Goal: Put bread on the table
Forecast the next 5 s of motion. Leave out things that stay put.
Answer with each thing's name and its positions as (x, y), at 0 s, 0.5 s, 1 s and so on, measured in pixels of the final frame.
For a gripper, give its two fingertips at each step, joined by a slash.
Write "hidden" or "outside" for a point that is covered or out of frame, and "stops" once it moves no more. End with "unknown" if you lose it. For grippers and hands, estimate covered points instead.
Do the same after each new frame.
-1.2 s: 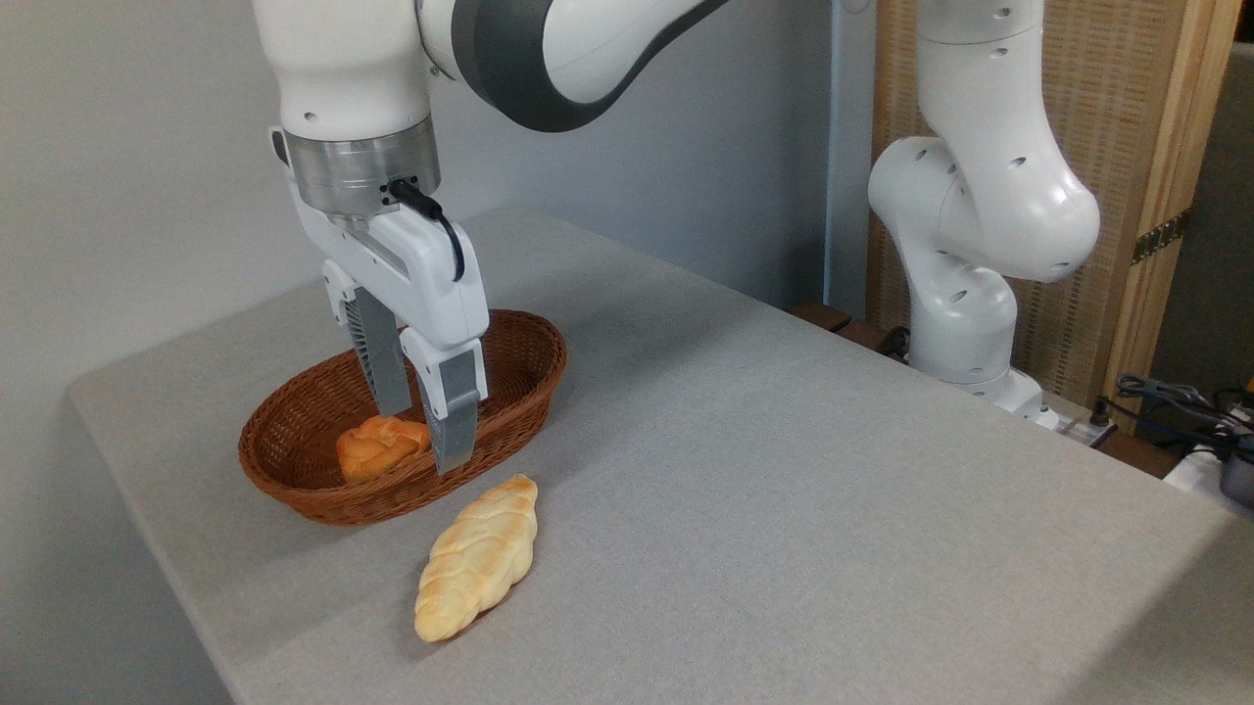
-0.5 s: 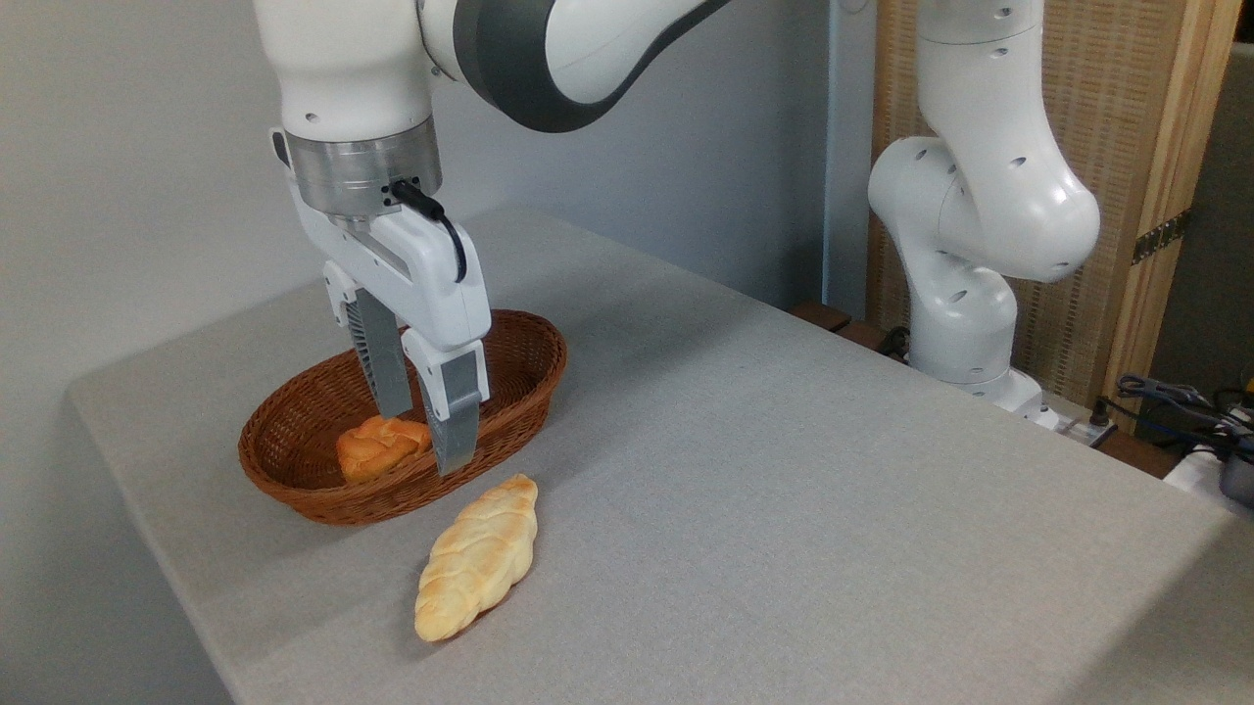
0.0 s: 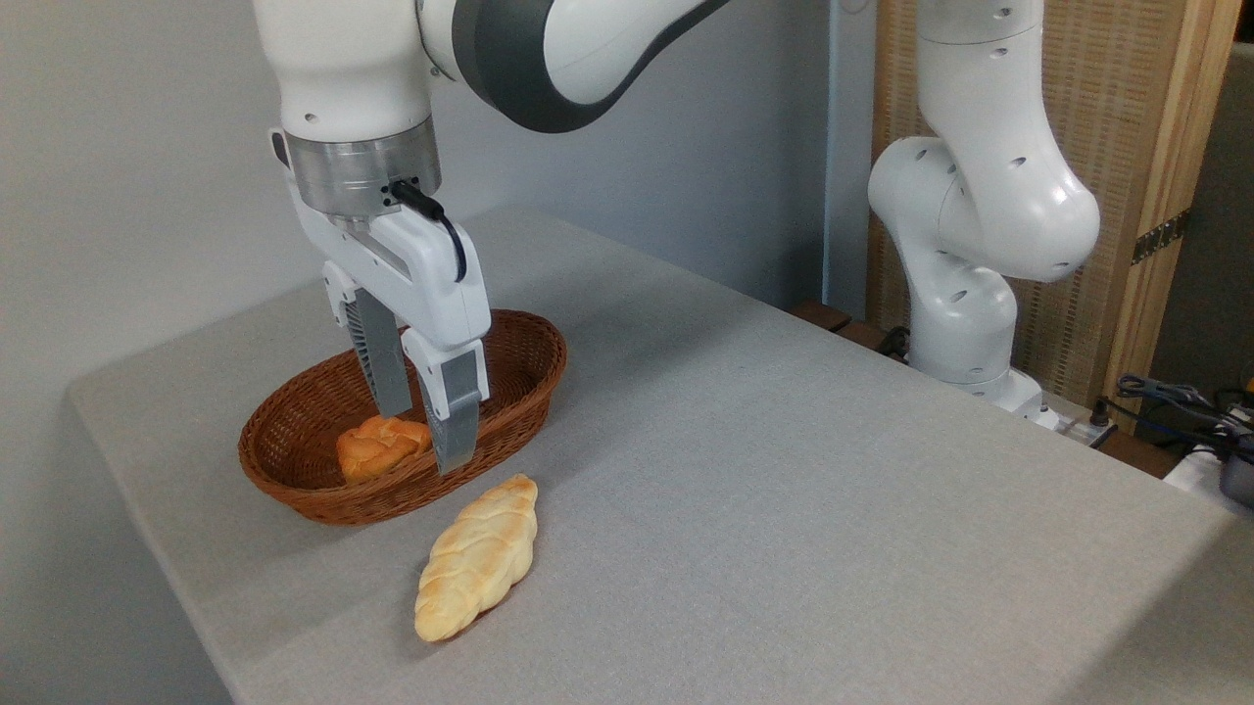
round orange bread bun: (384, 454) (384, 454) (384, 454) (384, 454) (384, 454) (384, 454) (384, 454) (385, 453) (385, 450) (381, 429) (406, 405)
robot gripper: (455, 470)/(394, 411) (429, 450)/(376, 401) (372, 441)/(331, 390) (377, 460)/(343, 409) (380, 472)/(352, 421) (380, 474)/(359, 425) (380, 472)/(361, 423) (379, 467)/(364, 431) (377, 461)/(365, 434) (373, 435)/(361, 411) (402, 406)/(384, 384)

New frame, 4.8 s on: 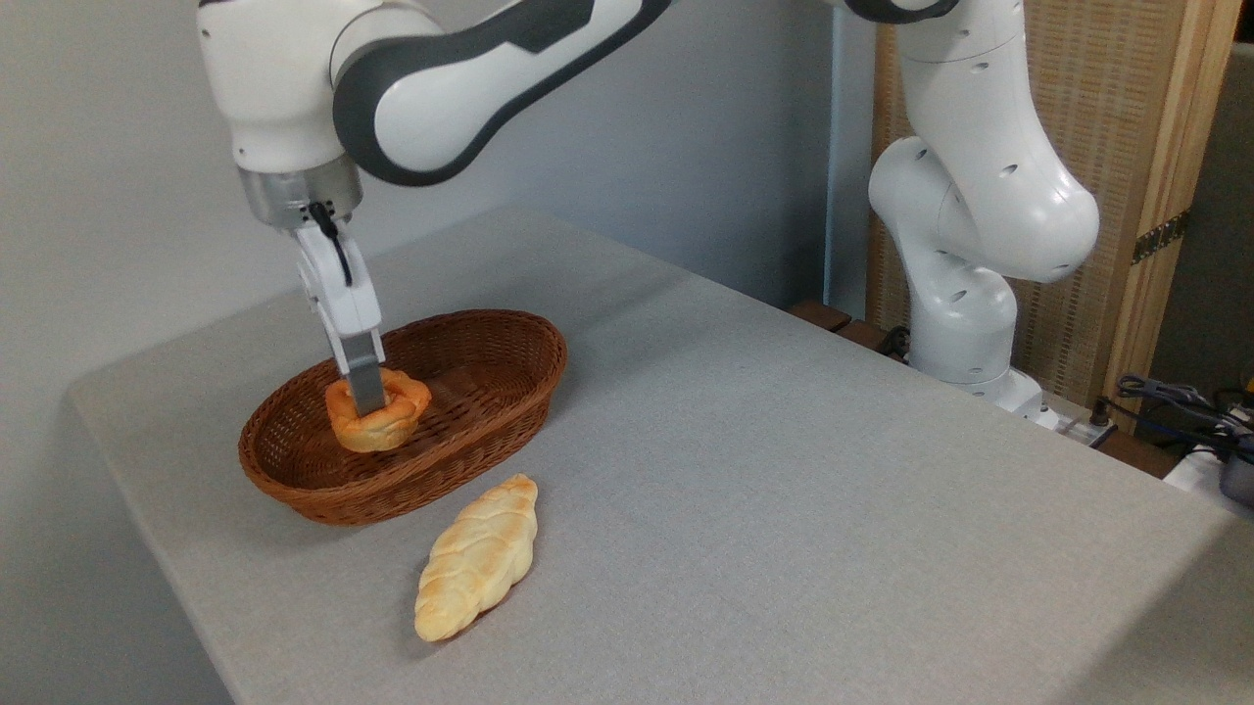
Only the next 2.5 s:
round orange bread bun: (378, 409) (449, 398) (551, 460) (562, 477) (573, 493) (584, 509)
robot gripper: (370, 411)/(359, 390) (449, 398)/(423, 376) (555, 464)/(523, 441) (548, 477)/(506, 446) (541, 490)/(488, 451) (535, 503)/(470, 456)

